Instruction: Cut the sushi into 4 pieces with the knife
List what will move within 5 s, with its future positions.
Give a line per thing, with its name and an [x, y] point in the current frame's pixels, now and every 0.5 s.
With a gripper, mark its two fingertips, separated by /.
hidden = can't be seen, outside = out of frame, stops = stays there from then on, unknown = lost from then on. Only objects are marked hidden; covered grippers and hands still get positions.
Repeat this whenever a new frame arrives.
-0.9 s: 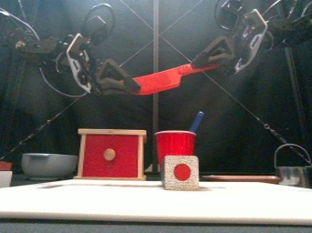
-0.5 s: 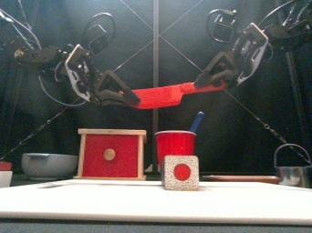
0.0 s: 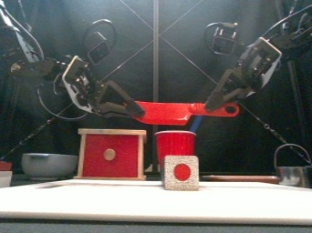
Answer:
red plastic knife: [178, 112] [179, 126] [180, 140] [182, 143] [184, 144] [187, 153] [187, 167] [184, 165] [184, 154] [184, 143] [188, 146]
robot's left gripper: [135, 100]/[134, 99] [134, 112]/[133, 111] [132, 128]/[132, 128] [133, 134]/[133, 134] [134, 138]/[134, 137] [135, 141]/[135, 140] [132, 161]/[131, 160] [135, 158]/[135, 157] [135, 115]/[134, 114] [132, 126]/[132, 125] [133, 130]/[132, 129]
robot's right gripper: [211, 97]/[211, 98] [217, 117]/[217, 118] [216, 124]/[216, 125] [216, 125]/[216, 126] [217, 126]/[216, 127] [220, 139]/[219, 140] [219, 149]/[218, 150] [212, 149]/[212, 150] [215, 117]/[214, 117] [218, 118]/[217, 118] [220, 124]/[220, 125]

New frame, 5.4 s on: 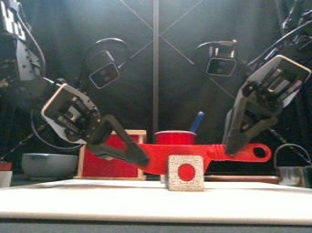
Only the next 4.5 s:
red plastic knife: [192, 157] [193, 169] [191, 169] [190, 161] [188, 133] [192, 137] [195, 155] [198, 168] [201, 168] [201, 164]
robot's left gripper: [135, 143]/[135, 142] [132, 169]/[131, 169] [136, 162]/[135, 162] [139, 155]/[139, 155] [135, 111]/[134, 110] [136, 128]/[136, 127] [135, 141]/[135, 140] [131, 162]/[131, 162] [130, 161]/[129, 160] [136, 134]/[133, 126]
robot's right gripper: [225, 136]/[225, 137] [225, 149]/[224, 150] [222, 150]/[221, 150] [217, 148]/[216, 148] [218, 111]/[217, 111] [224, 114]/[224, 115] [232, 137]/[231, 138] [234, 149]/[233, 150] [239, 149]/[238, 150] [236, 133]/[235, 134]

